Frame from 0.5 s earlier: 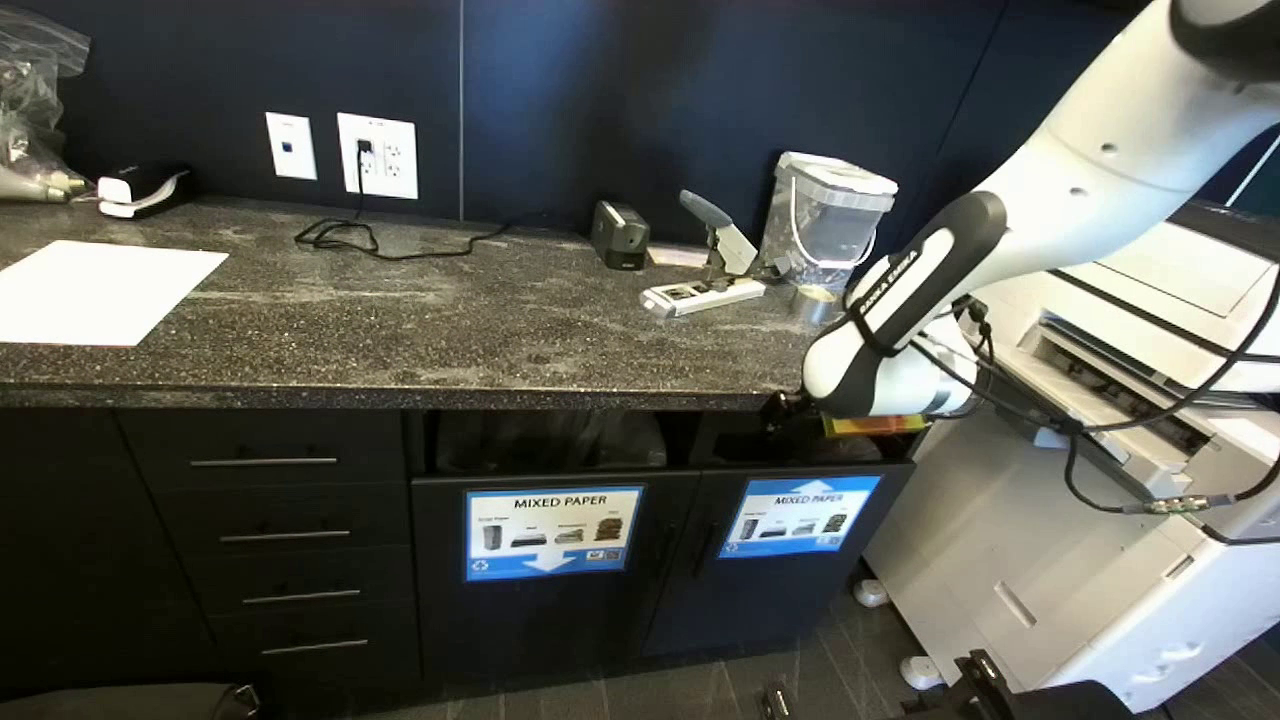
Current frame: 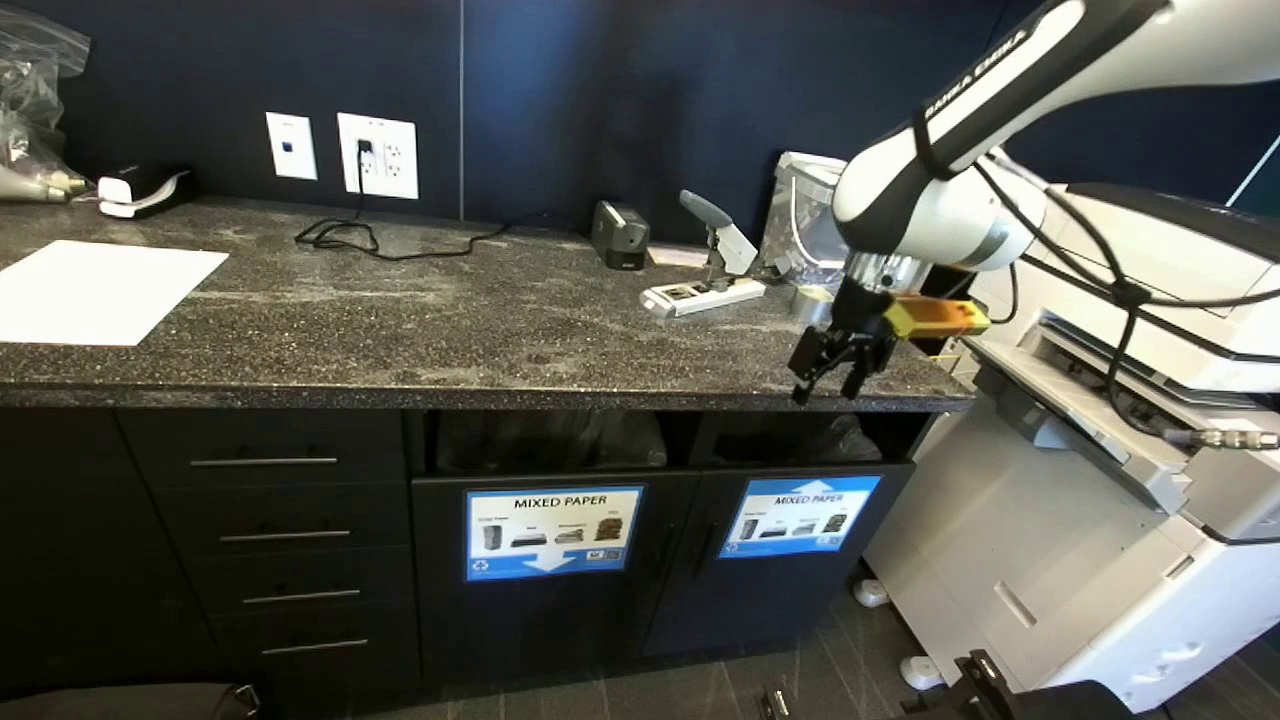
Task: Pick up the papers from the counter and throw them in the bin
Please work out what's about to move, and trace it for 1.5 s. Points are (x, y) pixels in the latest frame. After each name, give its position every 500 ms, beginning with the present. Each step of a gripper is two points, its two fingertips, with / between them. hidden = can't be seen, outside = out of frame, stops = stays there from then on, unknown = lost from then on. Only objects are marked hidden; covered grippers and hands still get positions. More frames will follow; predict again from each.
gripper: (846, 395)/(802, 401) (963, 349)/(912, 347) (1060, 348)/(980, 333) (1105, 387)/(1009, 363)

